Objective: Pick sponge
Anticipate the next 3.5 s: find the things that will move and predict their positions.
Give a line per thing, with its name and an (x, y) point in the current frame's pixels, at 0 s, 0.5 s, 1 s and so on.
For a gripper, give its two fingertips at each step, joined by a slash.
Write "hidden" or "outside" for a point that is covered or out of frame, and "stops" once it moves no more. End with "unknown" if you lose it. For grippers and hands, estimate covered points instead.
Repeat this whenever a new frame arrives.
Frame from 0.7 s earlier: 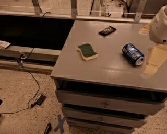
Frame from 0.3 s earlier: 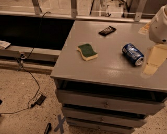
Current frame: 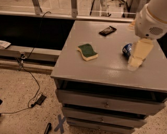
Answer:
green and yellow sponge: (87, 52) (87, 52) (87, 52) (87, 52) (87, 52) (87, 52) (87, 49) (86, 46)
robot gripper: (132, 69)/(129, 28) (110, 60)/(111, 25) (96, 56)/(100, 27) (87, 56)/(93, 32) (83, 58)/(90, 37) (82, 60)/(89, 44) (82, 56)/(89, 45) (82, 53)/(88, 42)

